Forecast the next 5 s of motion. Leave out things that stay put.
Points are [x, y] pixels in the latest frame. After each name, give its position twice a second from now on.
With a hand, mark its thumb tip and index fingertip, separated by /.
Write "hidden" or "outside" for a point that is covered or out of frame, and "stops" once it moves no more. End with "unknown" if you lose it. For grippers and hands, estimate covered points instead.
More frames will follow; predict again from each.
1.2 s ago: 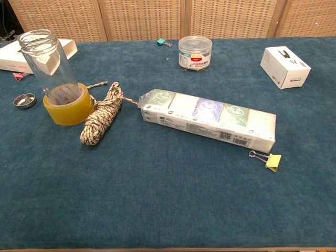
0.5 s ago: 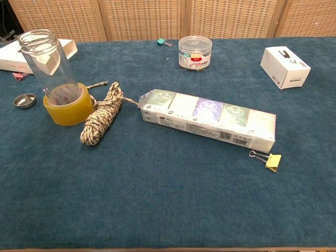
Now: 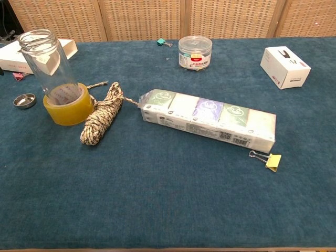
round metal tea strainer: [25, 101] [25, 101] [25, 101] [25, 101] [24, 100] [13, 70] [10, 15] [21, 13] [29, 24] [32, 31] [38, 41]
left robot hand: [0, 101]/[3, 75] [18, 102]/[27, 85] [18, 97]/[24, 88] [15, 101]/[23, 93] [17, 97]/[22, 93] [8, 63]/[11, 62] outside outside [21, 12]/[24, 13] [25, 20]/[29, 21] [26, 24]/[37, 21]

